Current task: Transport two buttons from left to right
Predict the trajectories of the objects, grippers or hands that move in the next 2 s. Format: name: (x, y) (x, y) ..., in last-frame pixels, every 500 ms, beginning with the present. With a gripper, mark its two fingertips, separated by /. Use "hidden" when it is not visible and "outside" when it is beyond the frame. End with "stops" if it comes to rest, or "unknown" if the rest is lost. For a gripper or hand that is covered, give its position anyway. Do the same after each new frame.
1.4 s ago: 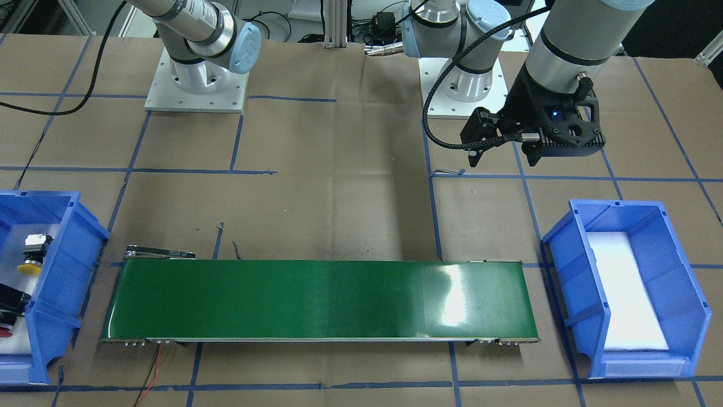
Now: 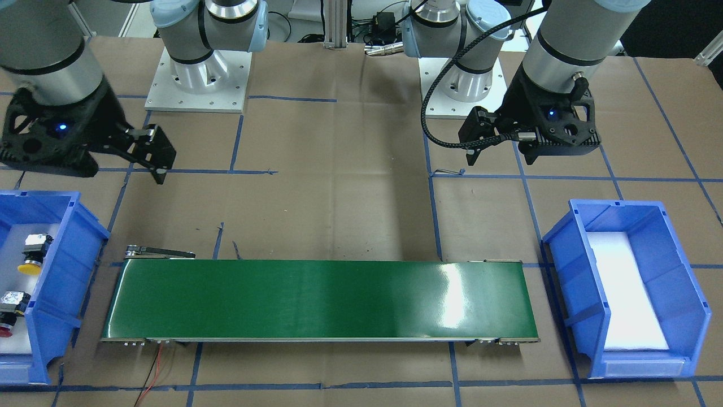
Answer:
robot's right gripper: (162, 180)/(100, 173) (214, 156)/(156, 149) (228, 154)/(172, 150) (231, 153)/(176, 153) (231, 155)/(175, 155)

